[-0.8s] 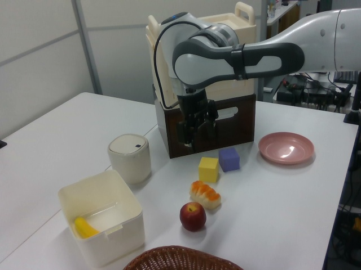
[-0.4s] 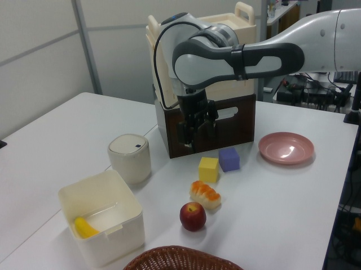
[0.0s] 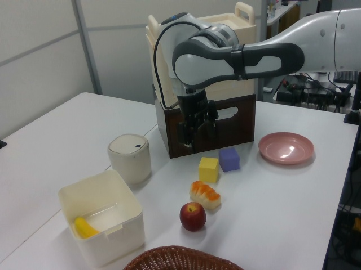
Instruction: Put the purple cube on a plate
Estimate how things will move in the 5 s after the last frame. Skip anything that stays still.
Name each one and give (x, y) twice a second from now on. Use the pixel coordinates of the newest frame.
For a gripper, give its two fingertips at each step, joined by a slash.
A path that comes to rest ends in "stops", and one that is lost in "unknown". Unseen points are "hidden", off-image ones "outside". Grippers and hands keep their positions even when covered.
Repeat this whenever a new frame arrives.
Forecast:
purple cube: (229, 159) (229, 159) (229, 159) (229, 159) (229, 159) (229, 159) (229, 159) (238, 150) (248, 141) (257, 136) (265, 137)
gripper: (212, 136)/(194, 152) (211, 135)/(193, 151) (221, 124)/(205, 141) (241, 114)/(225, 128) (238, 130)/(218, 139) (240, 144)/(219, 151) (238, 154)/(219, 162) (243, 148)/(231, 154) (249, 137)/(238, 144) (263, 132)/(252, 139) (268, 133)/(258, 141)

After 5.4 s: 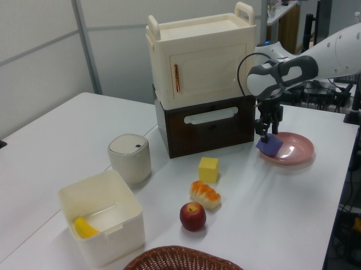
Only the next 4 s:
gripper: (275, 134)/(265, 141) (281, 133)/(271, 141) (295, 125)/(285, 135) (280, 130)/(268, 140) (266, 136)/(252, 146) (237, 142)/(220, 153) (215, 129)/(196, 142) (217, 118)/(199, 132) (218, 116)/(201, 131)

